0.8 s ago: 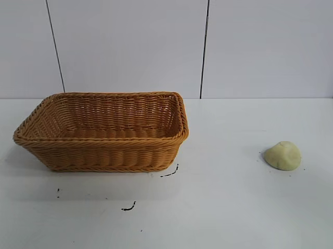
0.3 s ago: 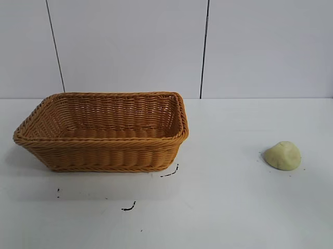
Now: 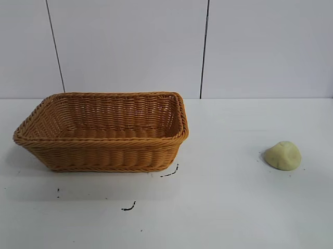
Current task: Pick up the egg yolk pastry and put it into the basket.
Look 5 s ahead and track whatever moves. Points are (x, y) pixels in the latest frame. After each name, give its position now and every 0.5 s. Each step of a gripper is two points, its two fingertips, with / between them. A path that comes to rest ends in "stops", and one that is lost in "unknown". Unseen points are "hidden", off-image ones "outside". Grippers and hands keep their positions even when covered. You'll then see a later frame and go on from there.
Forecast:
pale yellow egg yolk pastry: (283, 156) (283, 156) (283, 156) (283, 156) (283, 156) (283, 156) (284, 155) (289, 122) (293, 64) (244, 43) (158, 60)
robot's right gripper: outside outside (310, 47)/outside (280, 91)/(312, 93) (269, 121)/(299, 121) (262, 150)/(291, 150) (265, 157)/(286, 157) (276, 138)/(285, 138) (280, 55)/(290, 55) (241, 47)/(250, 47) (137, 47)/(147, 47)

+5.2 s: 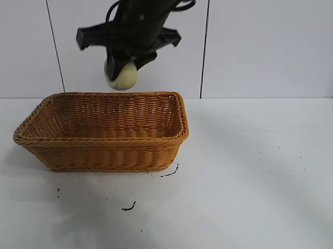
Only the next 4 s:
pale yellow egg yolk pastry: (121, 73) (121, 134) stops
robot's right gripper: (108, 78)/(118, 77) (111, 135)/(121, 133) (101, 104)/(126, 100) (141, 45)/(167, 43) (253, 44)/(279, 44) (285, 56)/(312, 56) (310, 17)/outside outside outside

